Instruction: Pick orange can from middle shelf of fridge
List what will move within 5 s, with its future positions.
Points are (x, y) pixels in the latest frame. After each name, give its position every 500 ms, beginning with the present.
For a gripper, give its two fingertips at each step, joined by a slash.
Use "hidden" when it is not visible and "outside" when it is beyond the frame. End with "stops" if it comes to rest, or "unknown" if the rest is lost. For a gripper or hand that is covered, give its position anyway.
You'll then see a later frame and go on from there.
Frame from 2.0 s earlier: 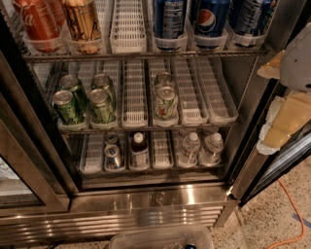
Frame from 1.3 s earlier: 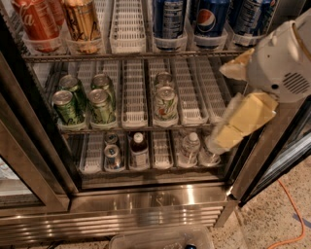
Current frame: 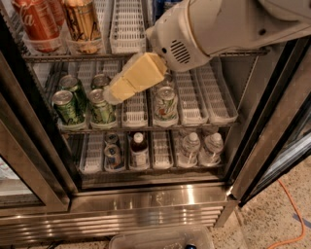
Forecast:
gripper with yellow padded fingers: (109, 97)/(147, 33) (101, 97)/(142, 32) (89, 92)/(133, 30) (79, 85)/(123, 26) (75, 79)/(117, 22) (69, 73)/(110, 18) (59, 69)/(103, 16) (50, 66)/(97, 15) (47, 63)/(96, 14) (47, 60)/(98, 15) (49, 55)/(100, 13)

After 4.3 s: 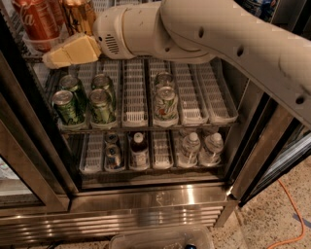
orange can: (81, 24) (81, 24) (81, 24) (81, 24) (81, 24) (81, 24) (80, 23) (80, 23) (78, 18) (74, 9) (73, 1)
gripper with yellow padded fingers: (47, 61)/(97, 15) (49, 57)/(99, 14) (50, 52)/(102, 11) (44, 47)/(97, 8) (41, 44)/(92, 9) (45, 37)/(89, 11) (61, 27)/(87, 12) (61, 27)/(88, 11) (58, 22)/(86, 7) (53, 12)/(82, 2) (52, 3)/(82, 0)

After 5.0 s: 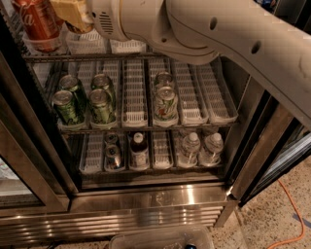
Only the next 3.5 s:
orange can: (73, 1) (63, 2) (54, 8) (59, 28) (64, 44) (71, 59) (81, 74) (91, 82)
gripper with yellow padded fingers: (52, 3)/(82, 0) (42, 5)/(73, 0) (34, 14)/(63, 0) (41, 40)/(66, 9) (49, 60)/(71, 27) (57, 78)/(78, 43) (67, 93)/(88, 57) (79, 101)/(101, 63)

